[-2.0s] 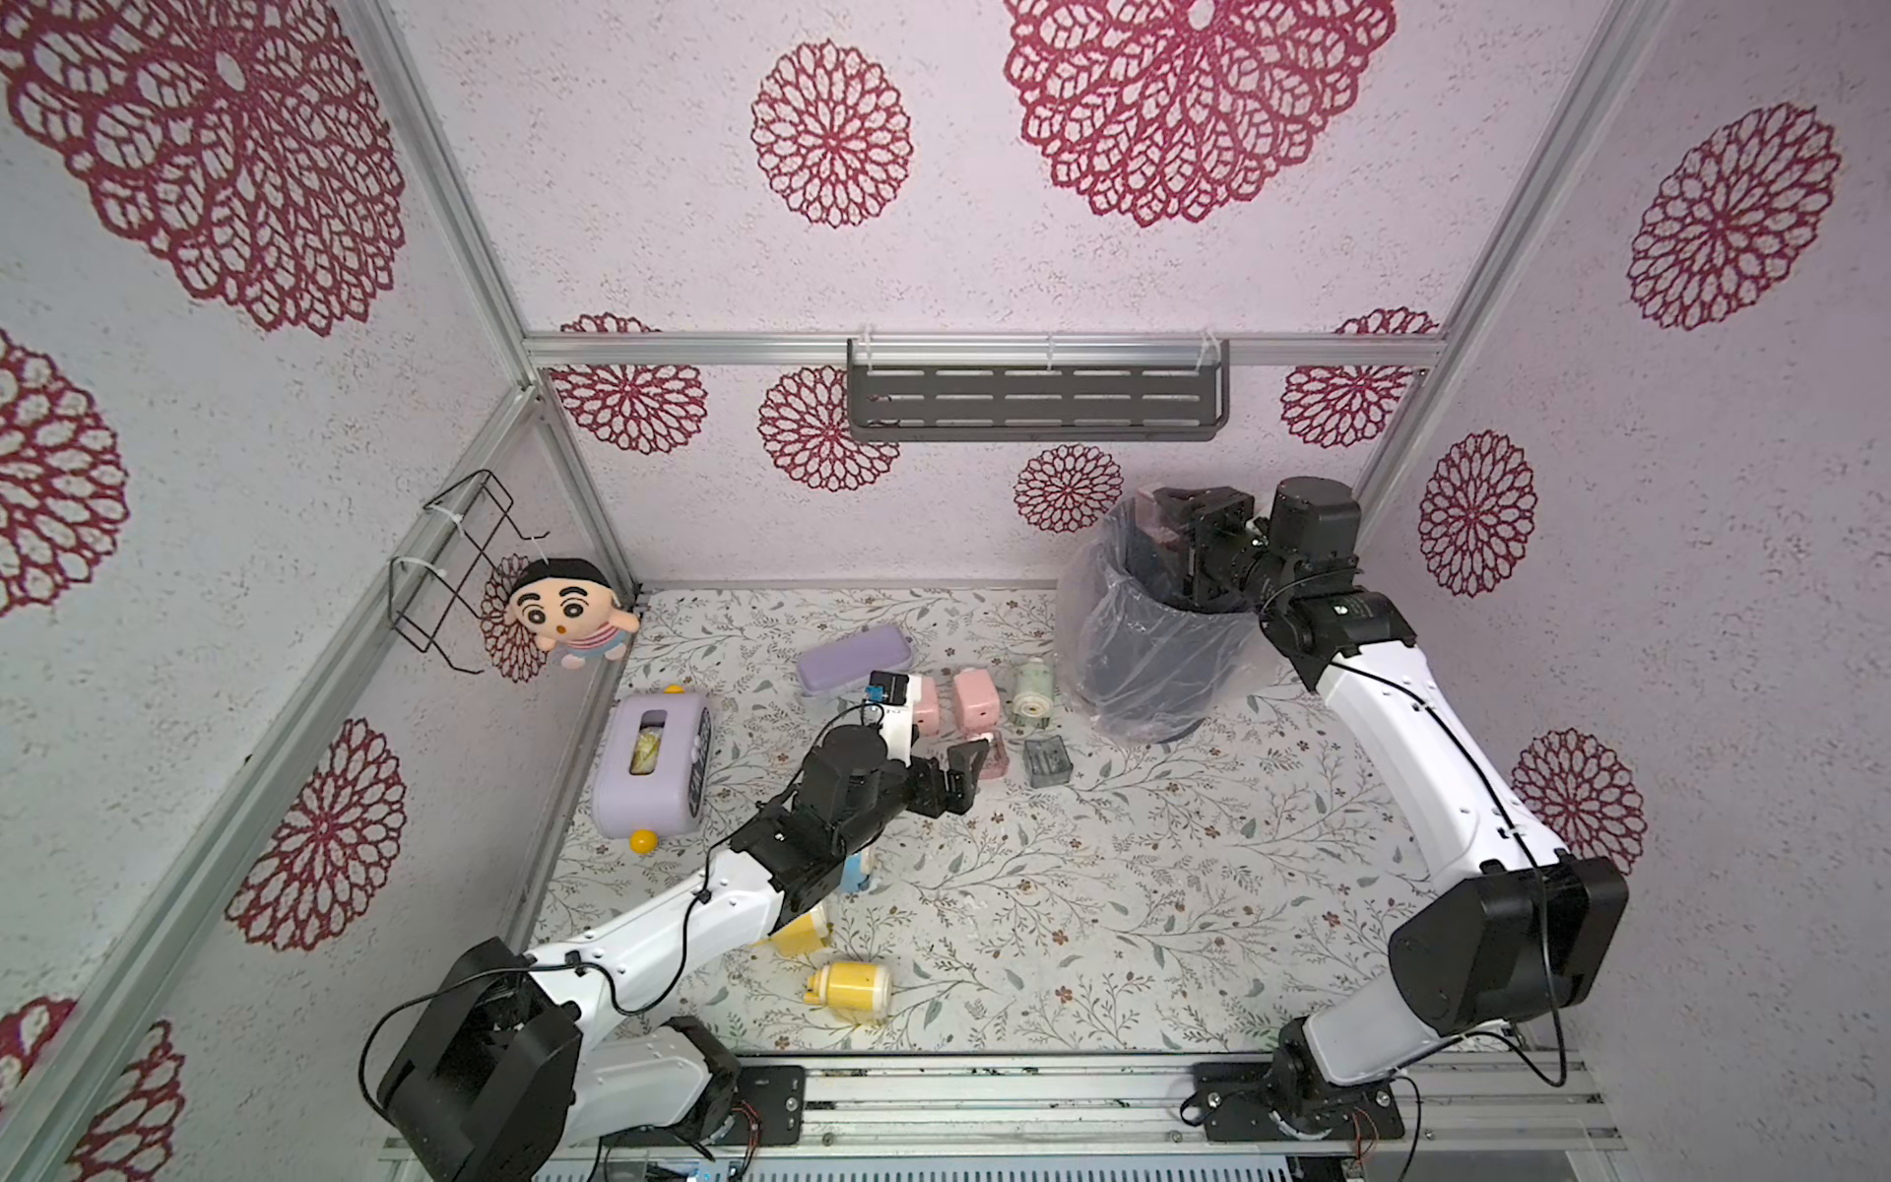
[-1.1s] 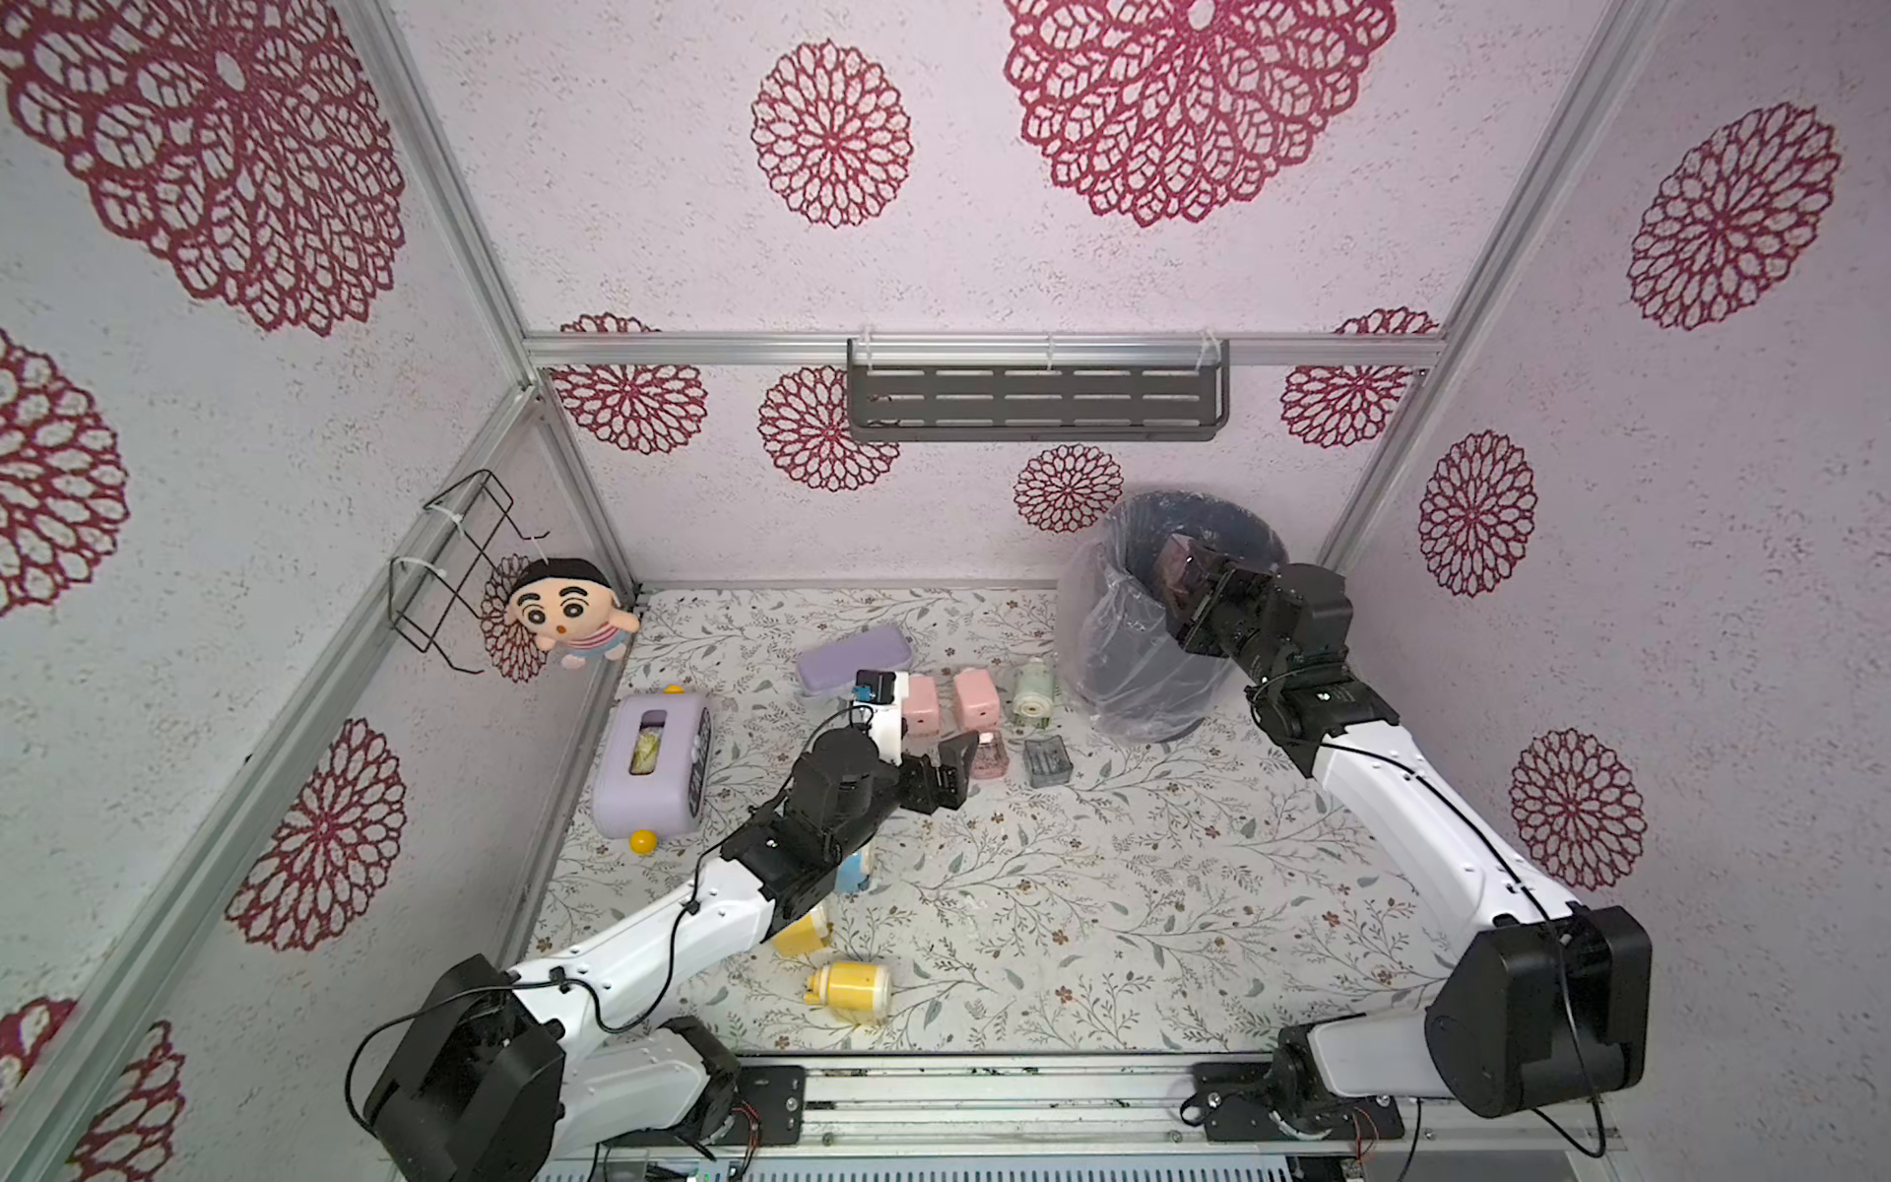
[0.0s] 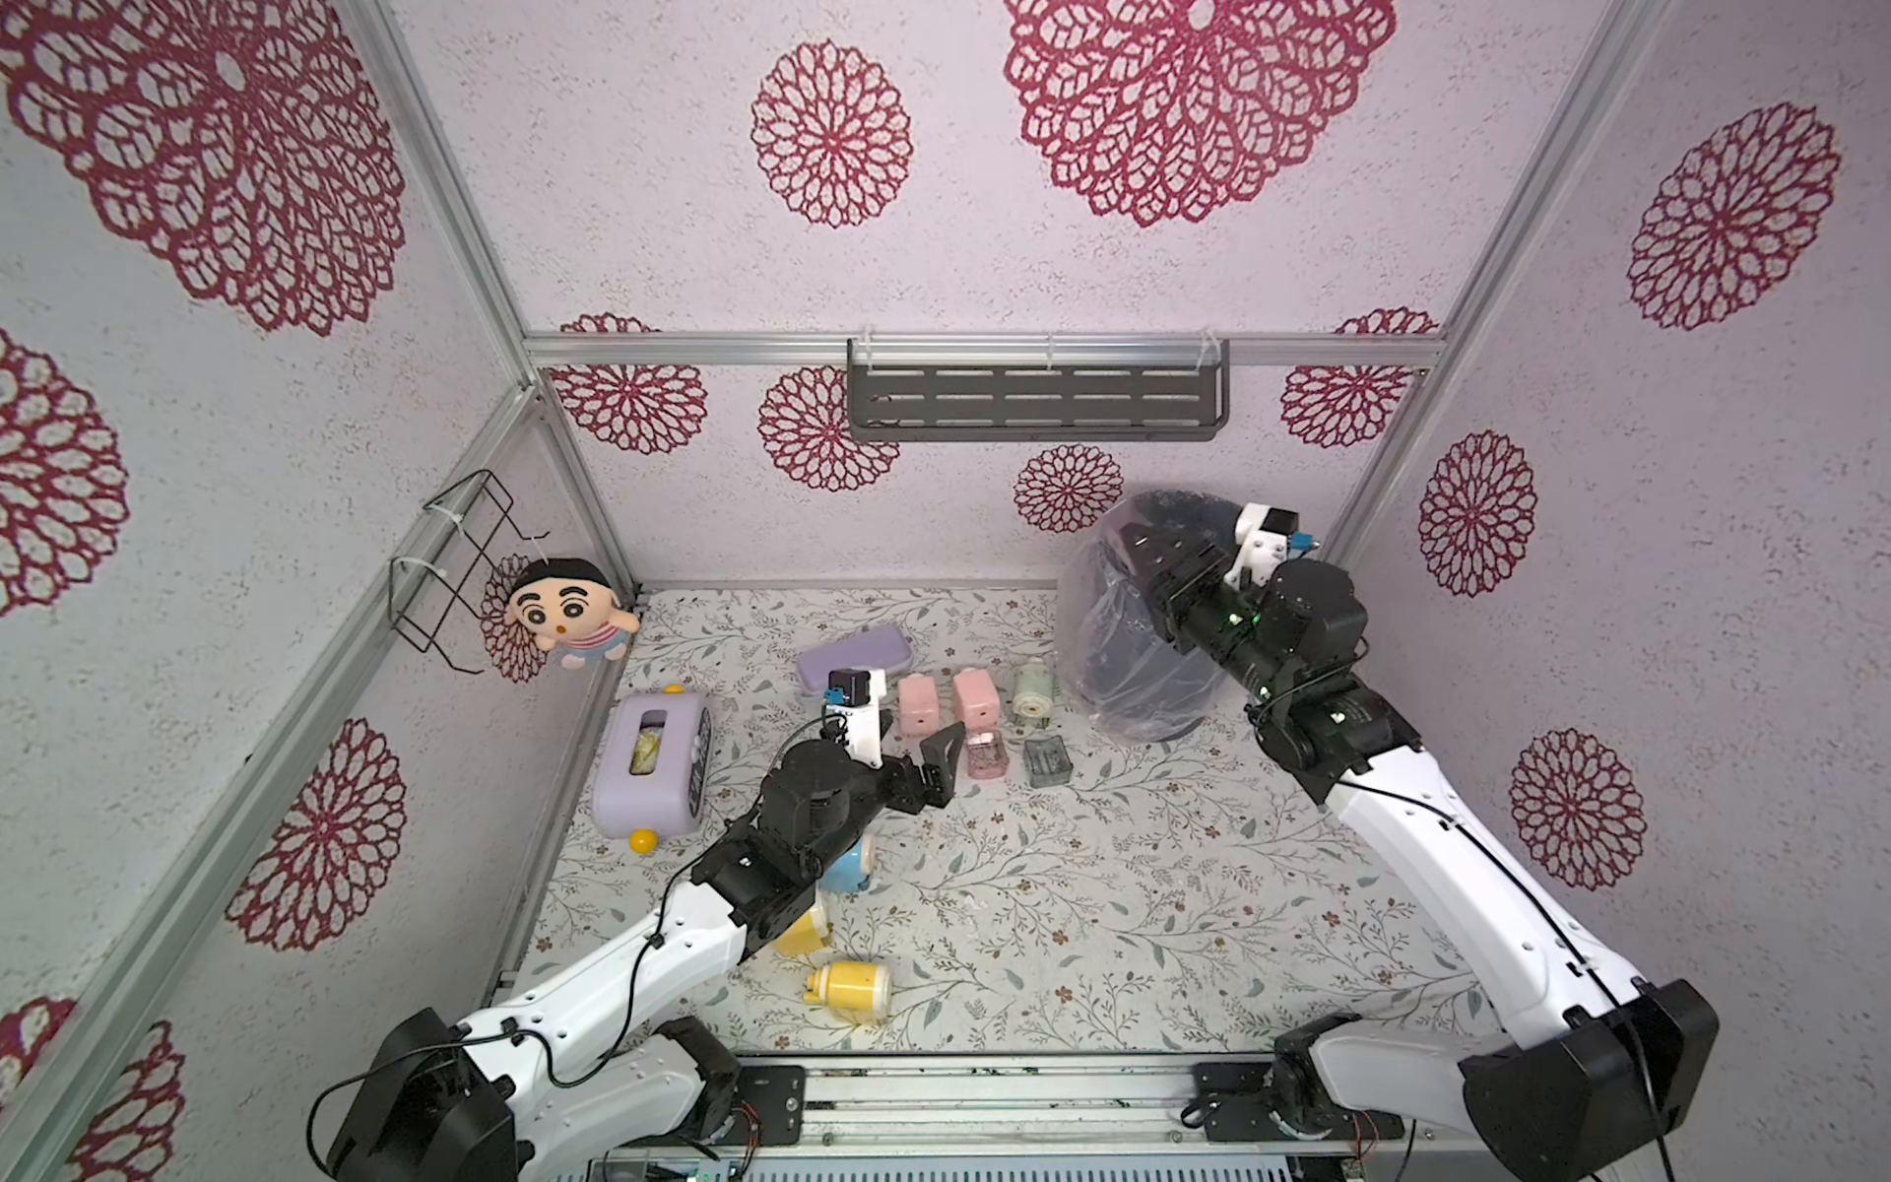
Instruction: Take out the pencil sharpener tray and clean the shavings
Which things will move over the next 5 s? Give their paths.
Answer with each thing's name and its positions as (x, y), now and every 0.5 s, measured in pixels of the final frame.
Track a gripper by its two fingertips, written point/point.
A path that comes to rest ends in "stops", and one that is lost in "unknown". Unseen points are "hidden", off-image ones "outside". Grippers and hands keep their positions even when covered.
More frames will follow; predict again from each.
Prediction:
translucent pink tray: (1146, 553) (1041, 667) (957, 759) hidden hidden hidden hidden hidden (928, 765) stops
robot's left gripper: (892, 715)/(963, 728) (883, 722)/(951, 725) (805, 742)/(857, 711) (803, 740)/(854, 709) (803, 739)/(853, 708) (803, 738)/(853, 707) (804, 739)/(853, 709) (779, 723)/(830, 691) (772, 787)/(817, 725) (798, 850)/(853, 782) (818, 880)/(862, 815)
robot's right gripper: (1127, 530)/(1136, 561) (1023, 729)/(1052, 732) (926, 771)/(965, 765) (909, 784)/(947, 777) (910, 768)/(948, 762) (909, 766)/(949, 759) (906, 777)/(954, 766) (916, 753)/(988, 736) (1005, 801)/(1076, 786) (1066, 806)/(1135, 796) (1055, 812)/(1119, 794)

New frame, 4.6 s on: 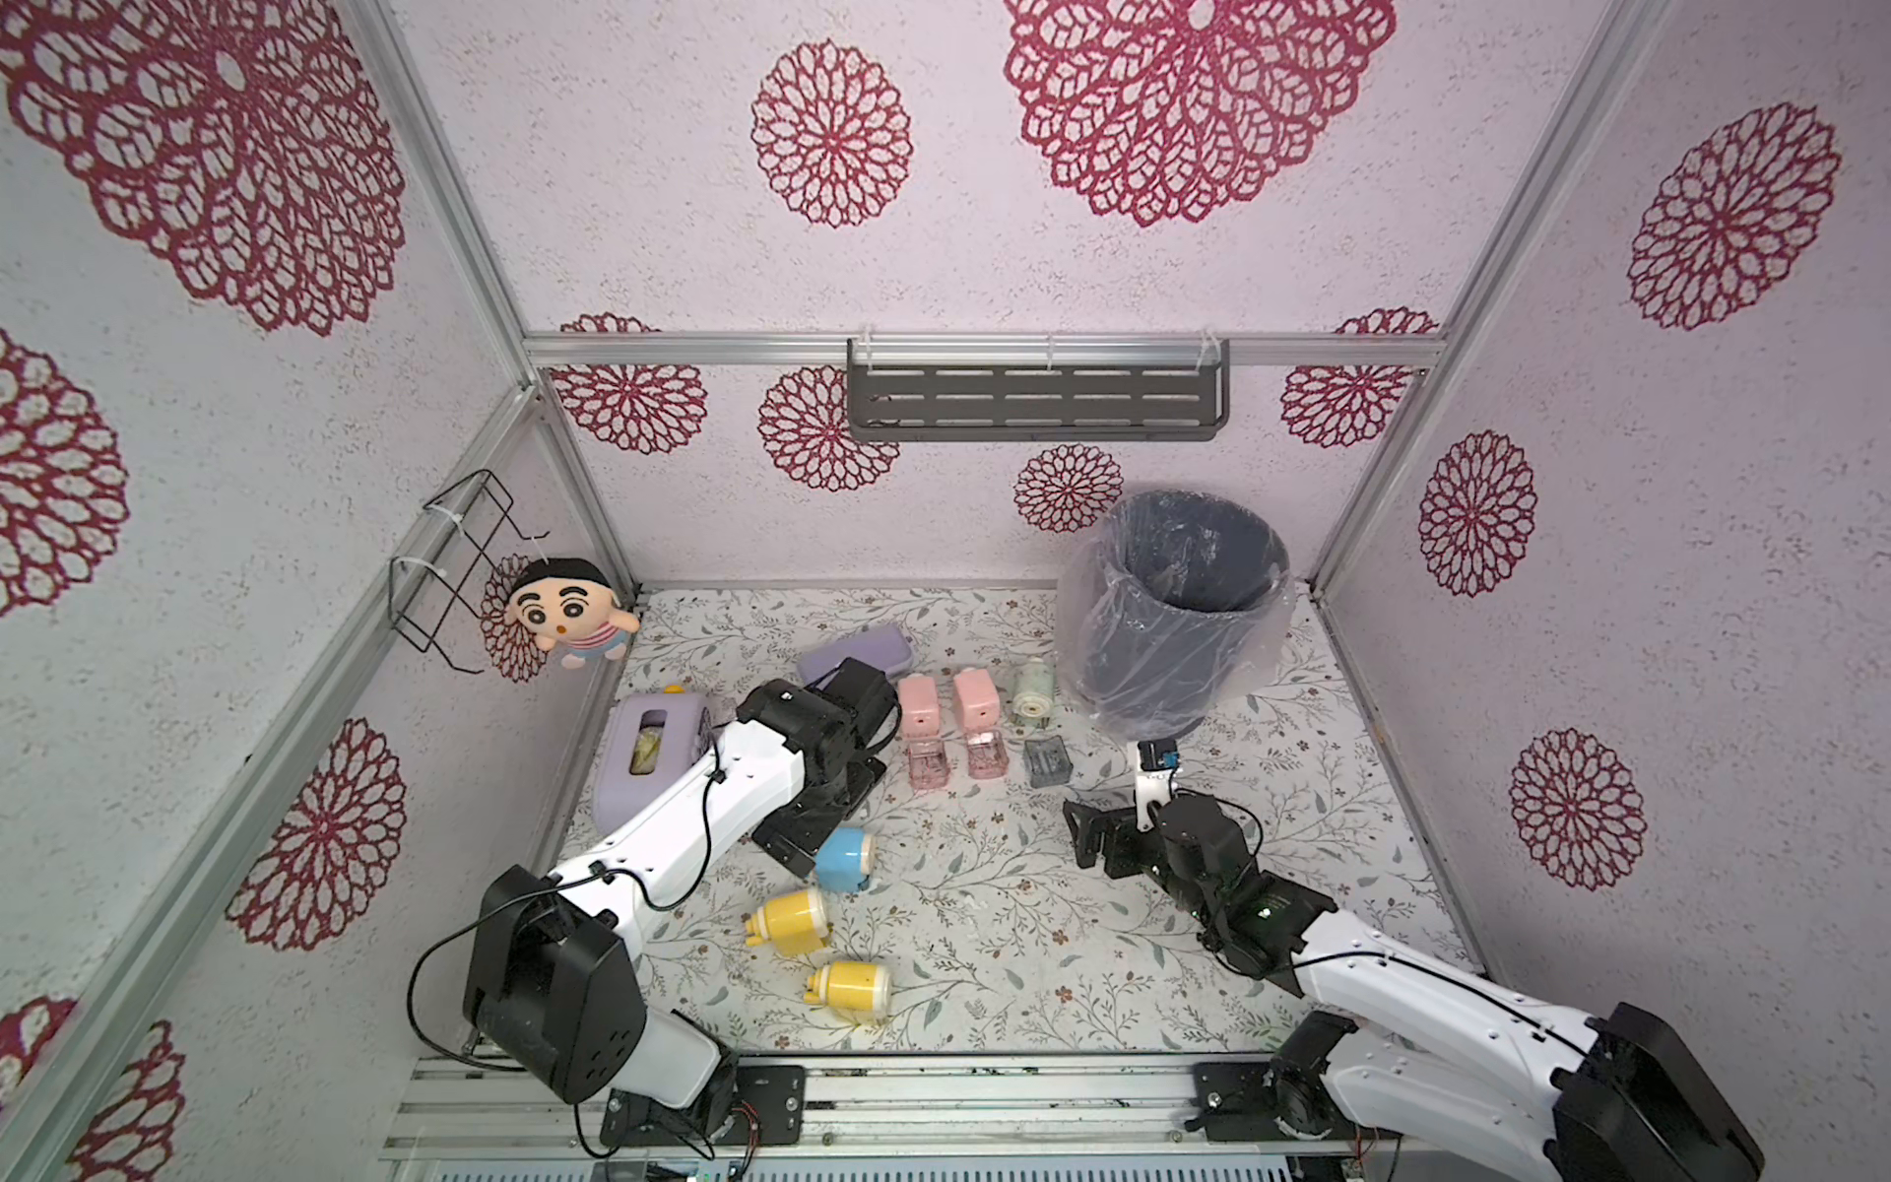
blue pencil sharpener: (842, 857) (842, 857) (842, 857) (842, 857) (857, 824) (865, 797) (874, 790) stops
translucent blue tray: (848, 884) (848, 884) (848, 884) (848, 884) (857, 848) (863, 821) (869, 811) stops
robot's left gripper: (800, 862)/(852, 794) (821, 877)/(861, 815) (827, 873)/(859, 822) (828, 874)/(855, 833) (846, 841)/(872, 803) (857, 816)/(887, 779) (847, 808)/(880, 771) (862, 798)/(897, 761) stops
robot's right gripper: (1065, 809)/(1133, 797) (1053, 813)/(1115, 795) (1047, 824)/(1108, 805) (1046, 823)/(1107, 804) (1050, 819)/(1112, 801) (1009, 831)/(1067, 796) (930, 851)/(982, 798) (897, 855)/(945, 797) (884, 838)/(924, 787) stops

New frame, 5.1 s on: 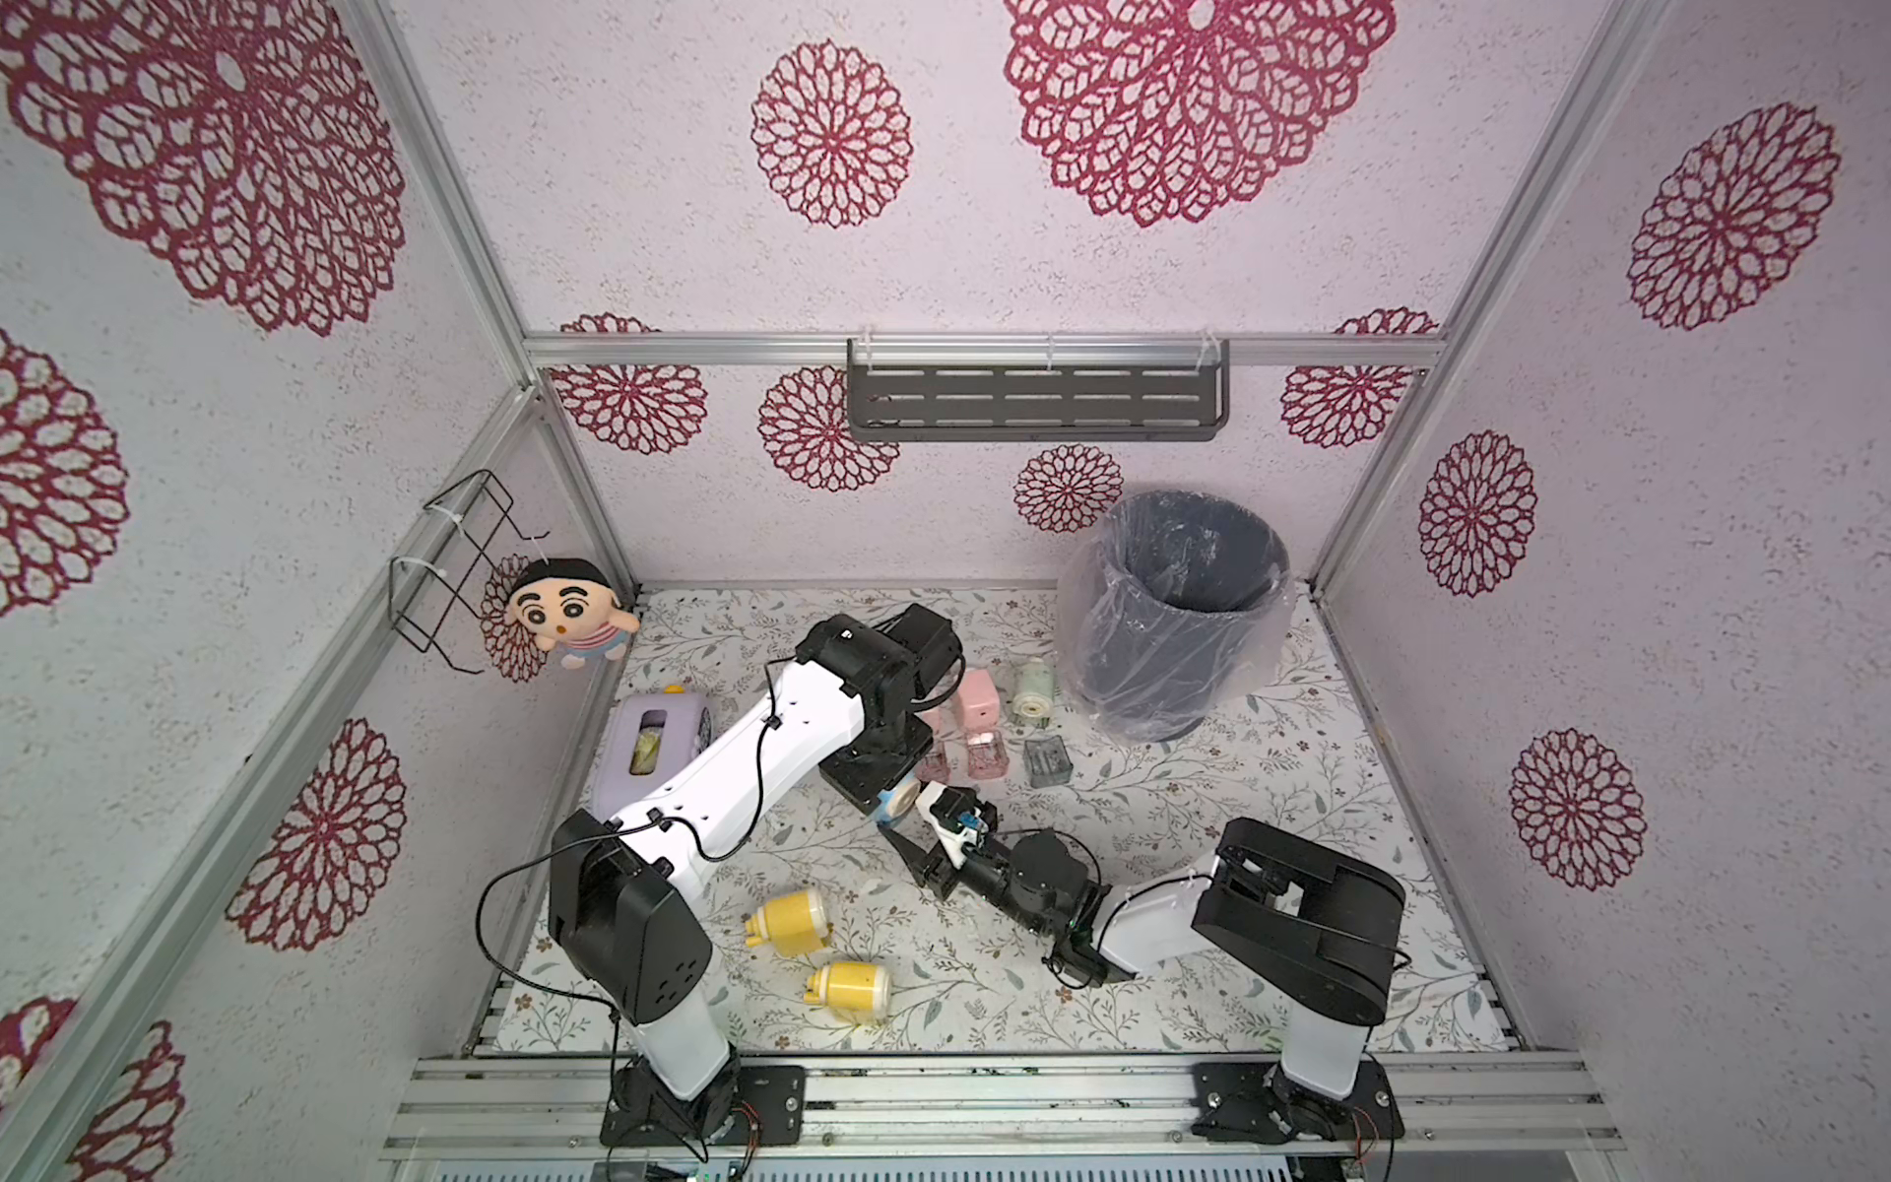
blue pencil sharpener: (883, 789) (886, 789) (889, 789) (889, 792) (887, 792) (887, 789) (868, 769) (849, 749) (853, 733) stops
translucent blue tray: (880, 813) (883, 813) (886, 813) (883, 816) (883, 816) (887, 816) (927, 826) (967, 837) stops
robot's left gripper: (865, 804)/(898, 767) (865, 804)/(898, 768) (868, 805)/(902, 769) (865, 803)/(898, 766) (865, 803)/(898, 766) (865, 802)/(899, 766) (852, 794)/(885, 758) (822, 763)/(860, 736) (837, 733)/(877, 722) stops
robot's right gripper: (879, 827)/(912, 786) (881, 826)/(911, 789) (889, 830)/(919, 793) (890, 835)/(924, 792) (883, 835)/(923, 788) (887, 826)/(918, 790) (916, 843)/(946, 807) (963, 864)/(994, 830) stops

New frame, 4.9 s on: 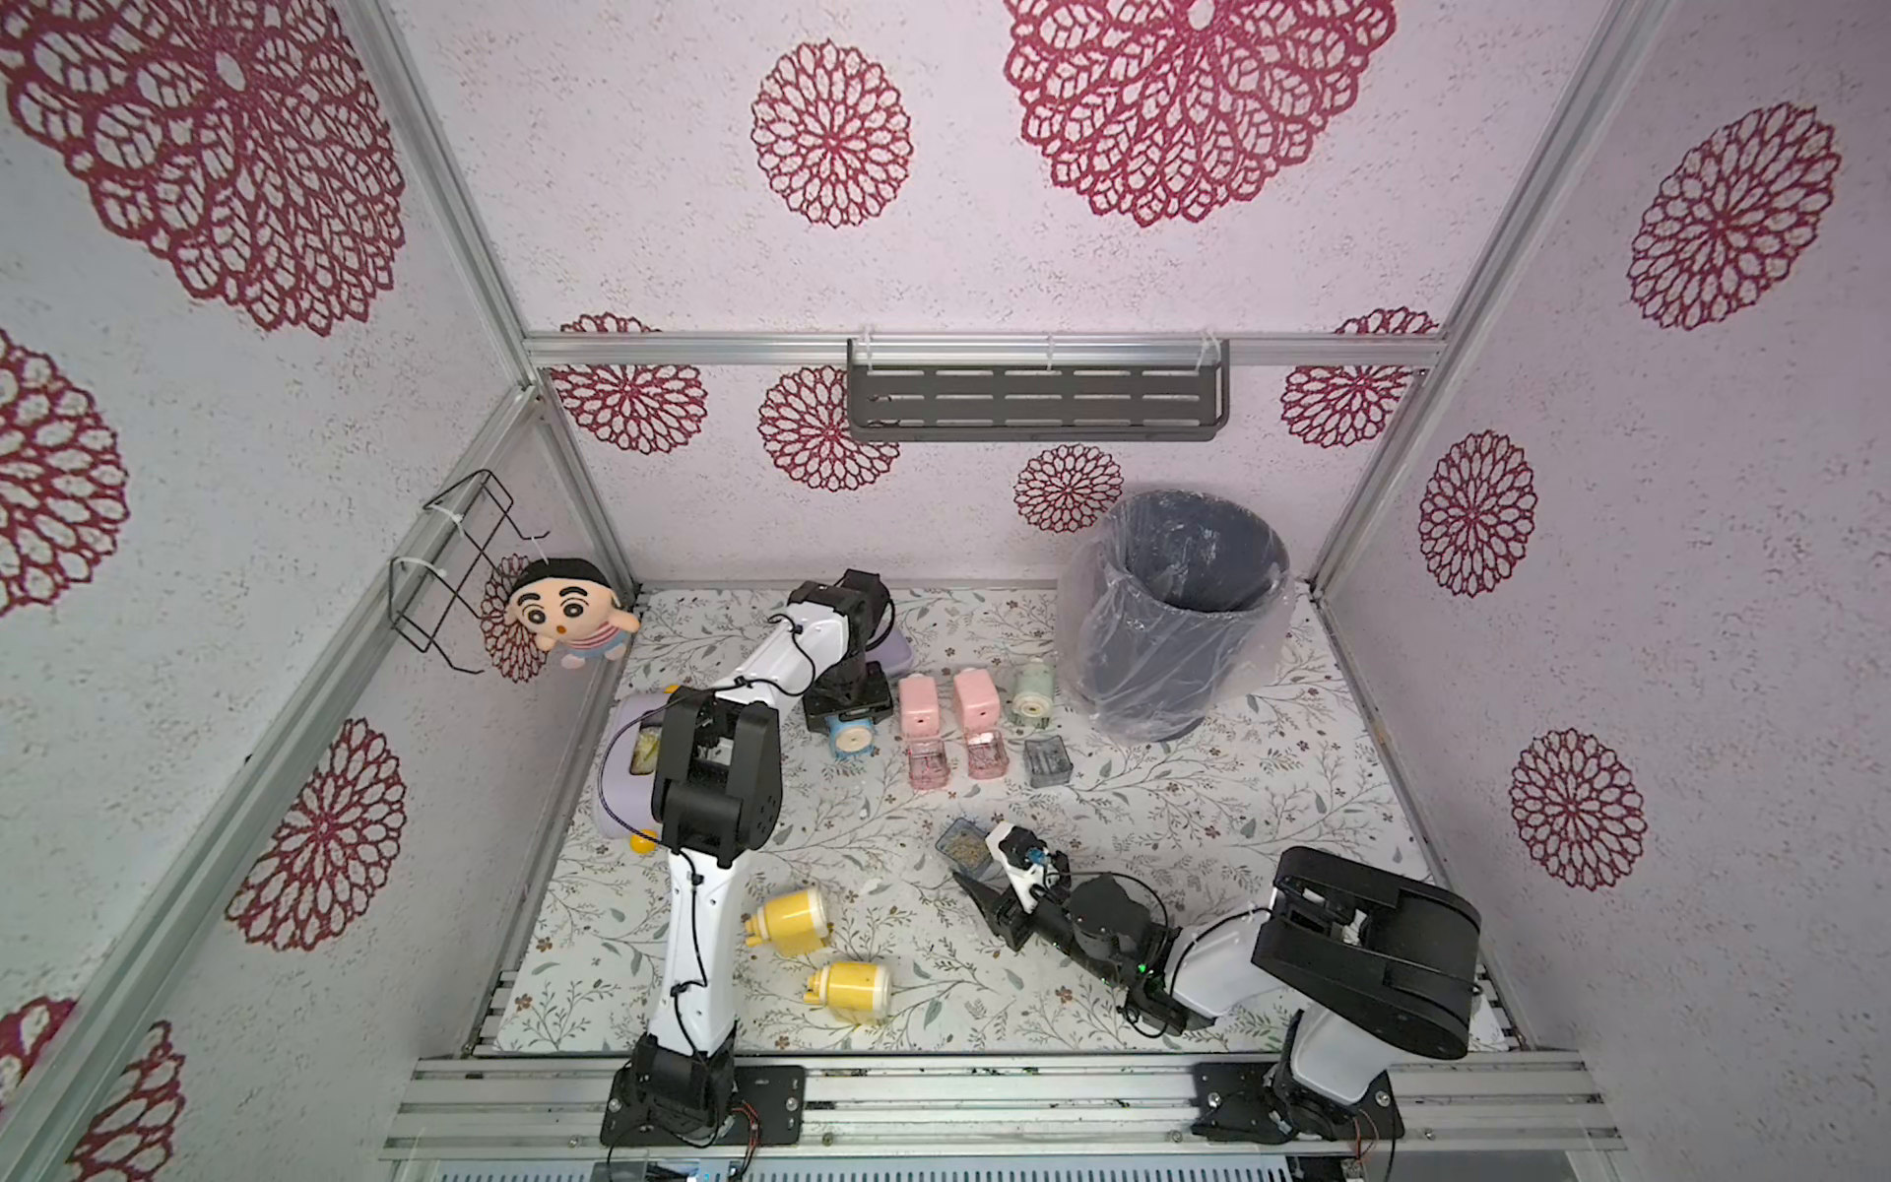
translucent blue tray: (966, 845) (966, 842) (1002, 836) (1071, 764) (1128, 683) (1142, 585) (1168, 558) (1205, 540) (1201, 519) (1189, 536) (1182, 554)
robot's left gripper: (827, 731)/(875, 721) (814, 728)/(883, 711) (831, 764)/(904, 743) (873, 753)/(942, 745) stops
robot's right gripper: (958, 874)/(988, 841) (957, 870)/(988, 837) (989, 866)/(1022, 836) (1037, 819)/(1075, 795) (1110, 686)/(1158, 673) (1123, 580)/(1171, 575) (1149, 539)/(1191, 554) (1184, 515)/(1192, 557) (1203, 487)/(1184, 533) (1189, 530)/(1167, 573) (1199, 487)/(1175, 532)

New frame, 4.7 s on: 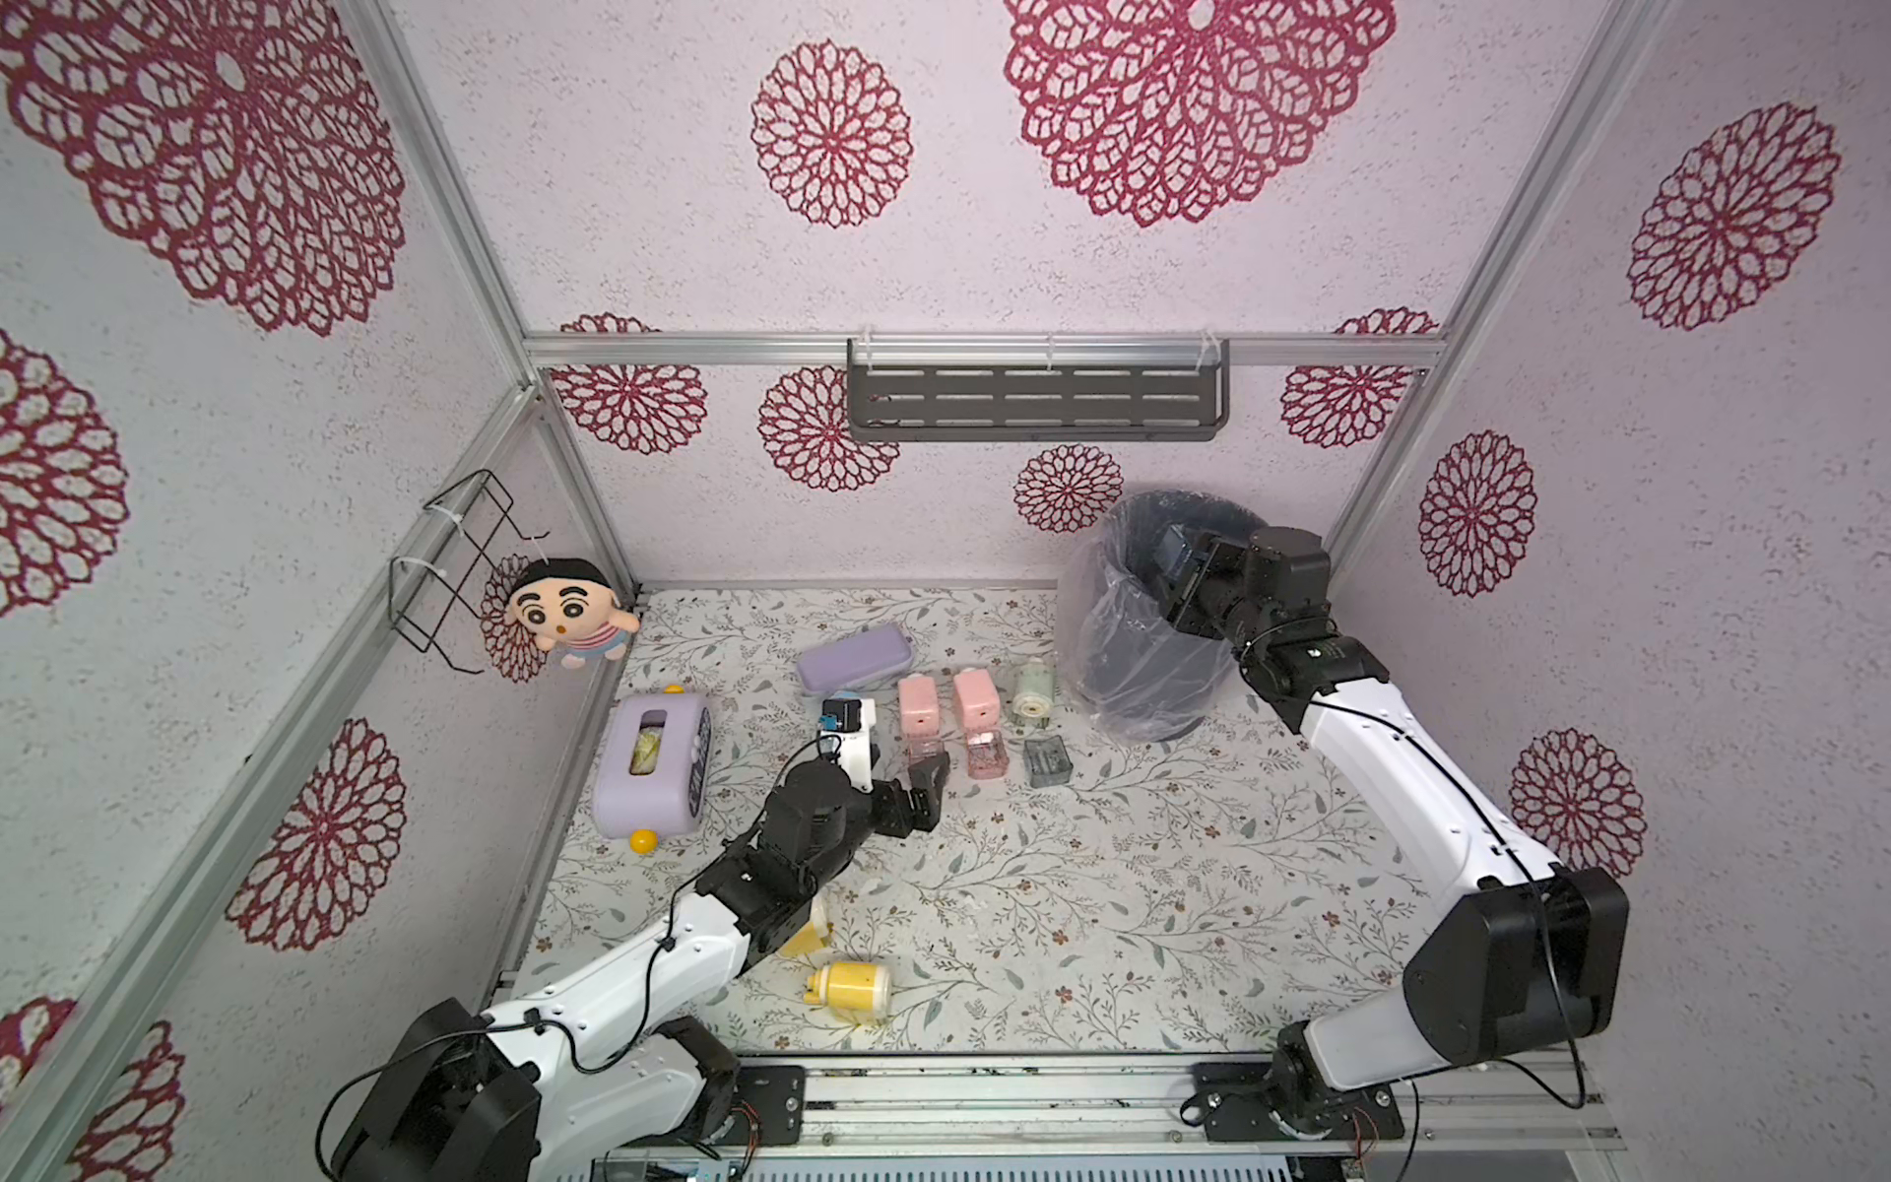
translucent blue tray: (1182, 553) (1182, 555) (1175, 544) (1173, 534) (1171, 544) (1167, 549) (1147, 571) (1090, 645) (1000, 730) (945, 780) hidden
robot's left gripper: (879, 750)/(947, 759) (878, 750)/(947, 758) (878, 749)/(946, 758) (878, 749)/(946, 758) (877, 748)/(945, 757) (874, 747)/(943, 755) (855, 735)/(927, 742) (881, 749)/(951, 762) (860, 736)/(928, 738) (721, 760)/(782, 722) (719, 767)/(778, 726)
robot's right gripper: (1189, 531)/(1168, 573) (1186, 523)/(1165, 566) (1187, 497)/(1167, 542) (1179, 513)/(1161, 558) (1173, 541)/(1156, 585) (1171, 541)/(1155, 585) (1142, 523)/(1148, 560) (1080, 673)/(1108, 679) (1014, 775)/(1047, 769) (879, 800)/(917, 786) (851, 808)/(889, 792)

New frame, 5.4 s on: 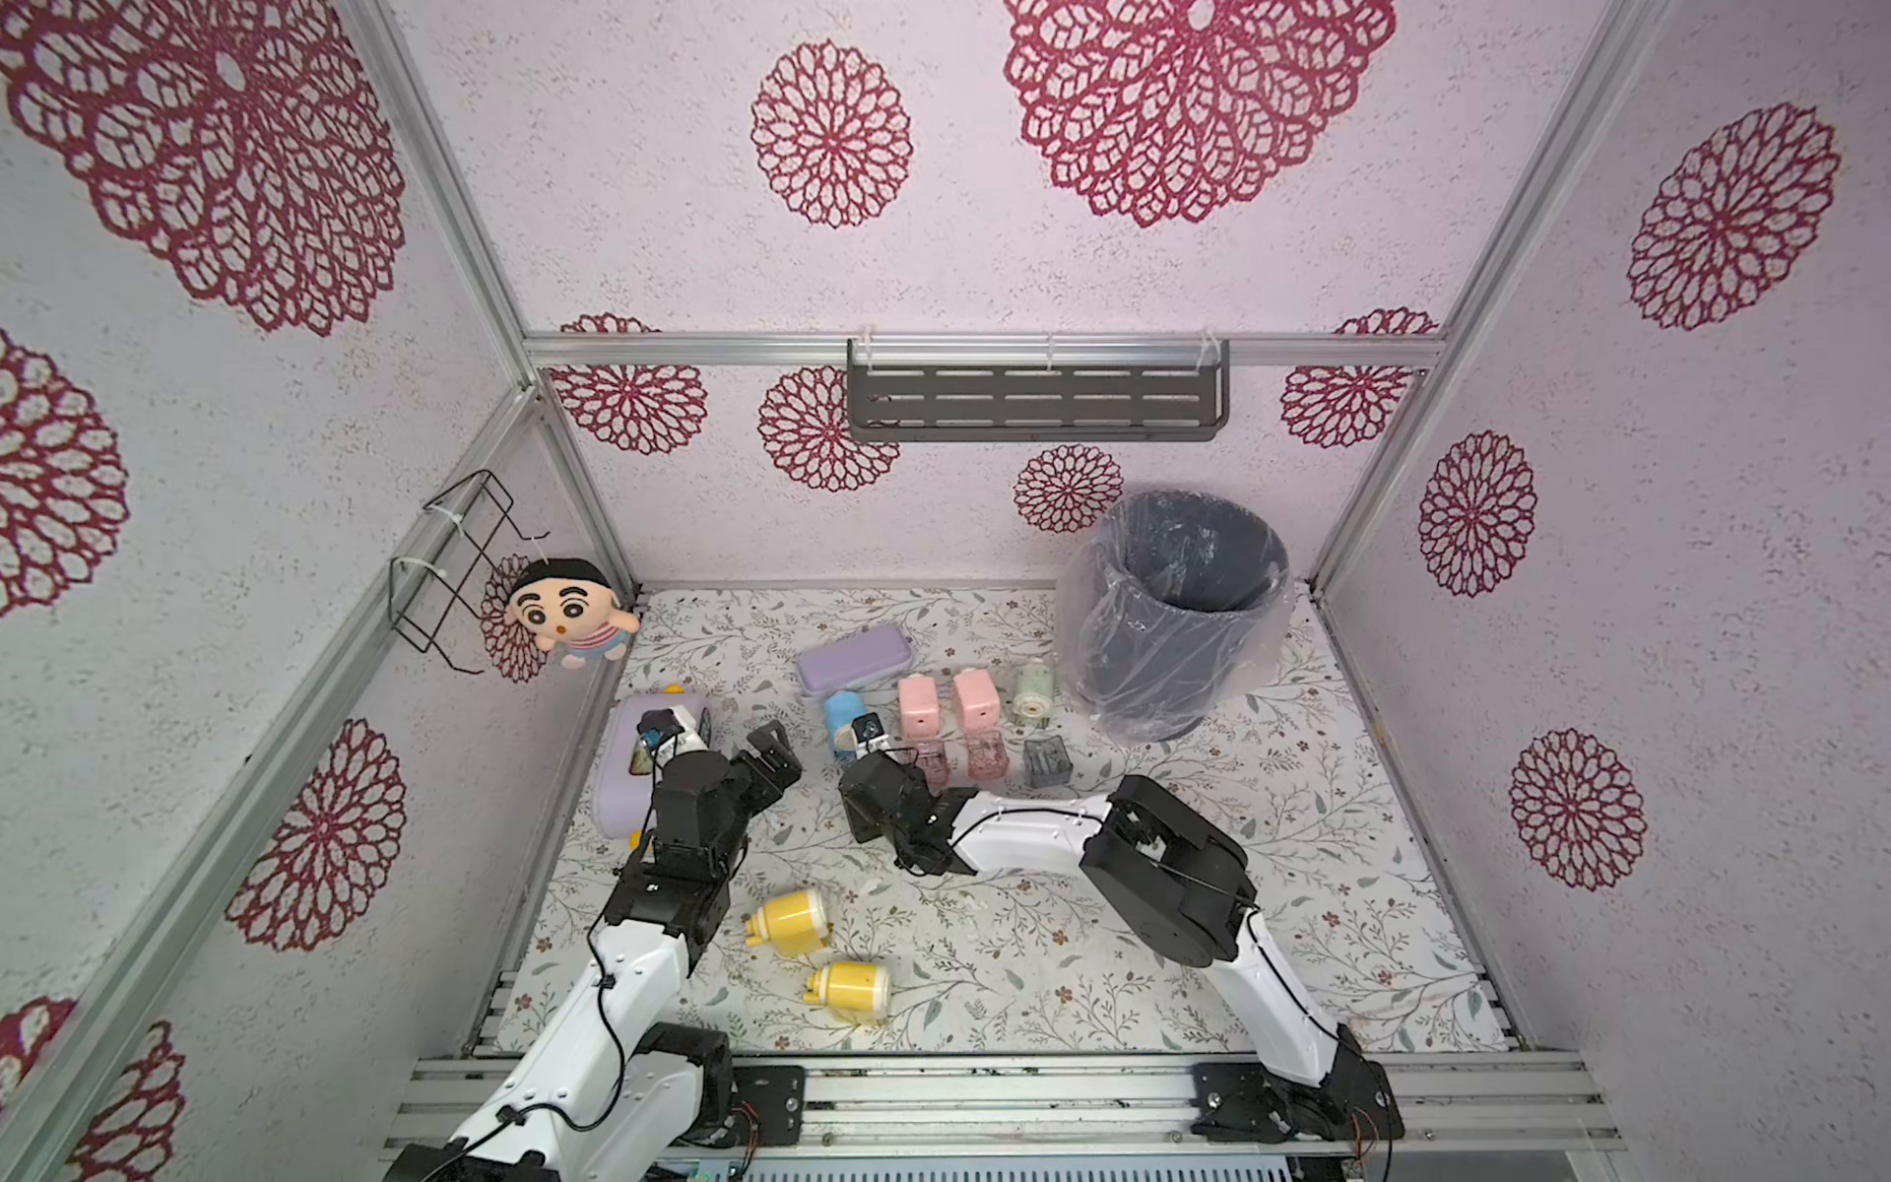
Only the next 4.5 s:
robot's left gripper: (720, 767)/(778, 726) (721, 767)/(779, 726) (721, 767)/(779, 726) (721, 773)/(778, 731) (721, 774)/(770, 720) (725, 868)/(761, 785) (741, 946)/(777, 859) (776, 946)/(809, 866) (785, 938)/(813, 870) (795, 928)/(815, 883)
robot's right gripper: (852, 788)/(890, 775) (849, 785)/(885, 772) (848, 795)/(890, 779) (841, 802)/(899, 777) (888, 799)/(954, 768) (1023, 777)/(1089, 764) (1037, 796)/(1102, 785) stops

